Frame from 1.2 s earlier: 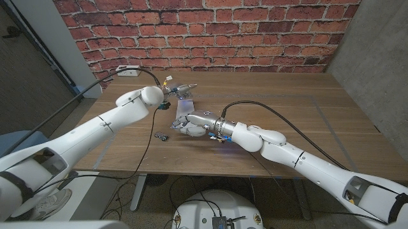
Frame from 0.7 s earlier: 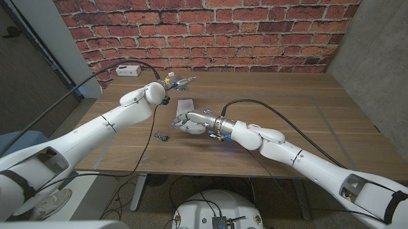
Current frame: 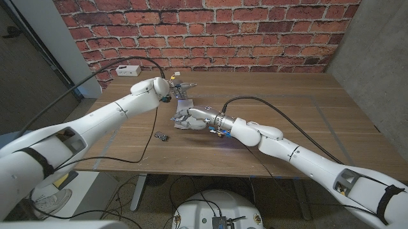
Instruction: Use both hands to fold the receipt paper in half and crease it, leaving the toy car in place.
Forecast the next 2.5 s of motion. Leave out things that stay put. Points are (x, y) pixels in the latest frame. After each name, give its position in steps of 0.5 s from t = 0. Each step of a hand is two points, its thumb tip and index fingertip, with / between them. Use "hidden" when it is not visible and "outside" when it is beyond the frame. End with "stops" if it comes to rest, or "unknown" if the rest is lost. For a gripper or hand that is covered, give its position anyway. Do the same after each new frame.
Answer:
white receipt paper: (184, 113) (185, 113) (188, 113) (194, 112) stops
left hand: (197, 85)/(187, 99) (197, 88)/(186, 106) (198, 88)/(188, 102) (198, 75)/(195, 88) (185, 70)/(186, 78) (173, 65)/(177, 67)
right hand: (175, 121)/(171, 120) (175, 119)/(171, 118) (175, 119)/(171, 118) (175, 119)/(171, 118) (186, 102)/(181, 100) (197, 86)/(192, 81)

